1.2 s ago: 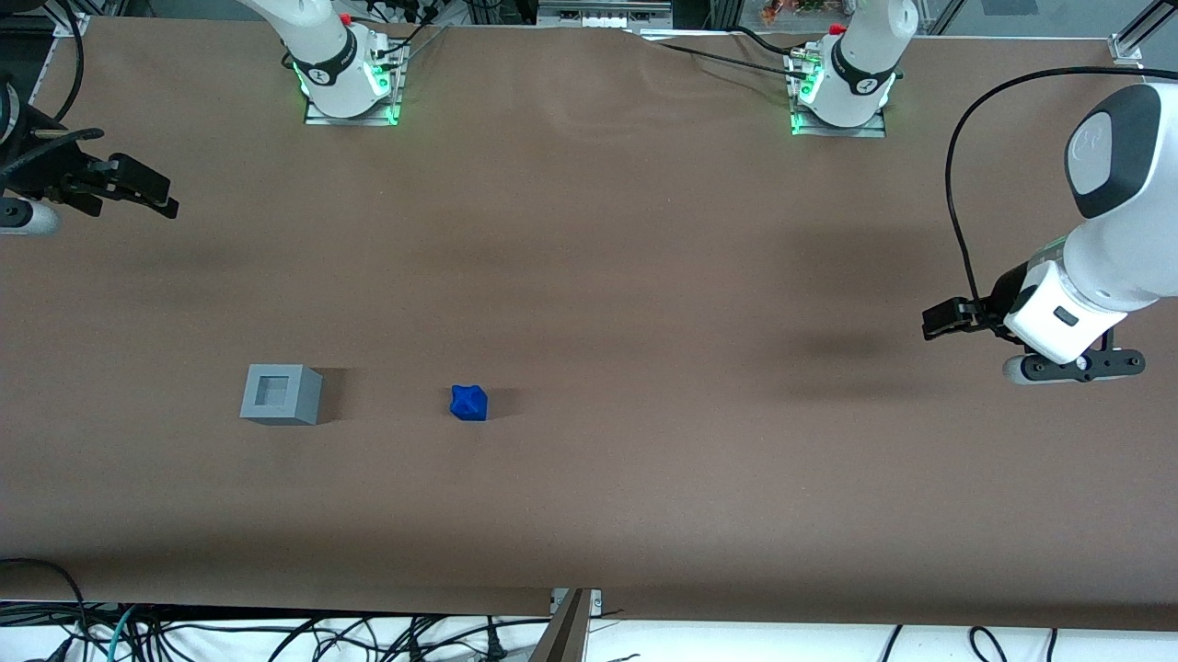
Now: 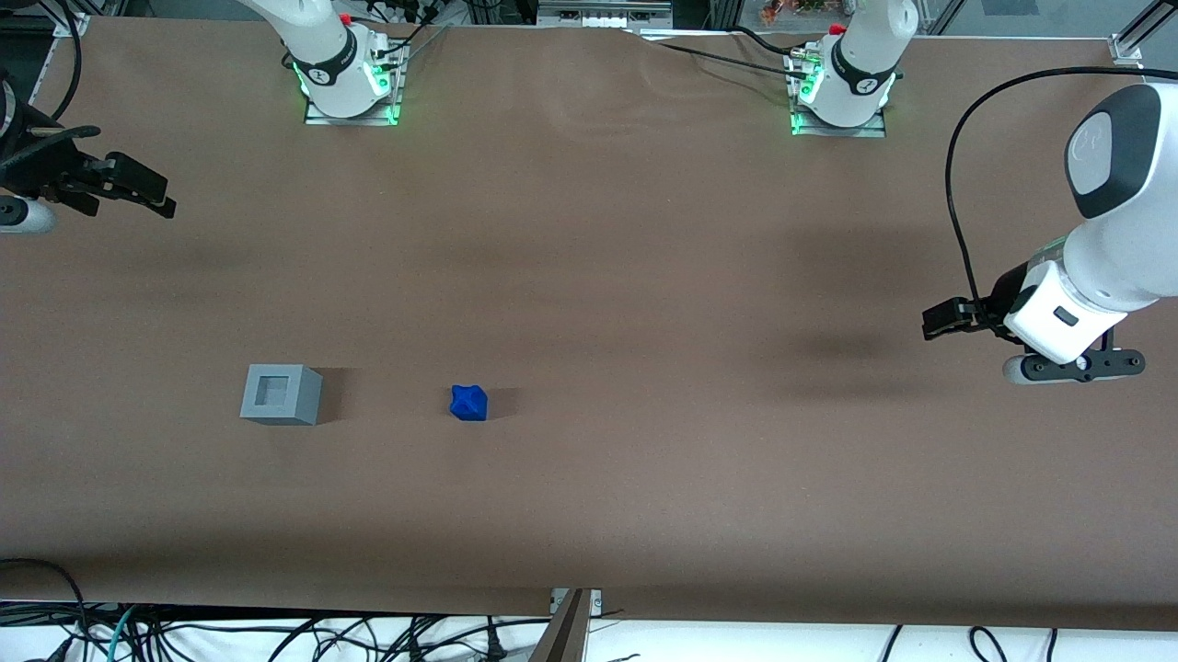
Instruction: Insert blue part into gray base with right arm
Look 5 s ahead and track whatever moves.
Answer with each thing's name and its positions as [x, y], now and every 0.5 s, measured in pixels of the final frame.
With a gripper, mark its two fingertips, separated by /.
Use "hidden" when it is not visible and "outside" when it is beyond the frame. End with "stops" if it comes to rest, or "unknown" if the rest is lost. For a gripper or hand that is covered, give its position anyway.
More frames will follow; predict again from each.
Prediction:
blue part: [469, 403] [469, 403] [469, 403] [469, 403] [469, 403] [469, 403] [469, 403] [459, 403] [386, 395] [276, 384] [258, 383]
gripper: [100, 211]/[169, 212] [100, 211]/[169, 212] [107, 215]/[176, 215] [174, 258]/[241, 257] [319, 344]/[375, 349] [409, 379]/[460, 390] [445, 394]/[492, 407] [458, 404]/[484, 411] [375, 397]/[404, 398] [250, 385]/[281, 380] [236, 385]/[266, 379]

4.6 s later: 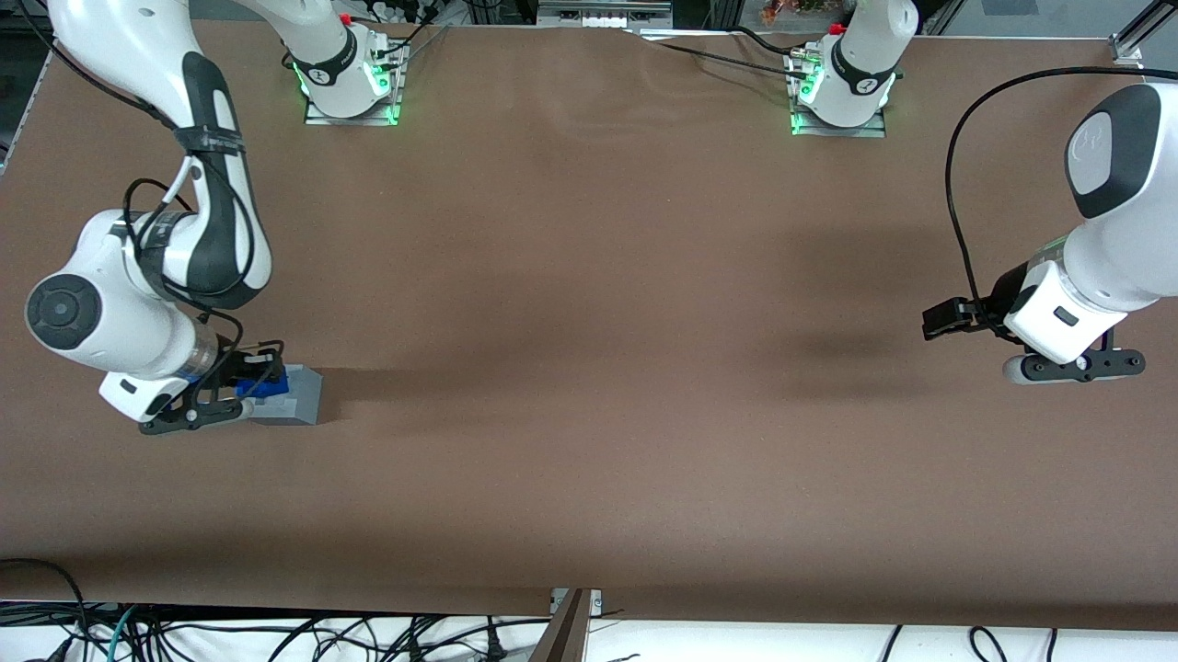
gripper: [245, 384]/[276, 379] [237, 385]/[266, 379] [241, 383]/[270, 378] [242, 385]/[270, 382] [244, 387]/[272, 385] [246, 392]/[273, 390] [243, 393]/[275, 392] [228, 394]/[280, 392] [166, 328]/[225, 325] [111, 248]/[175, 243] [141, 242]/[207, 237]

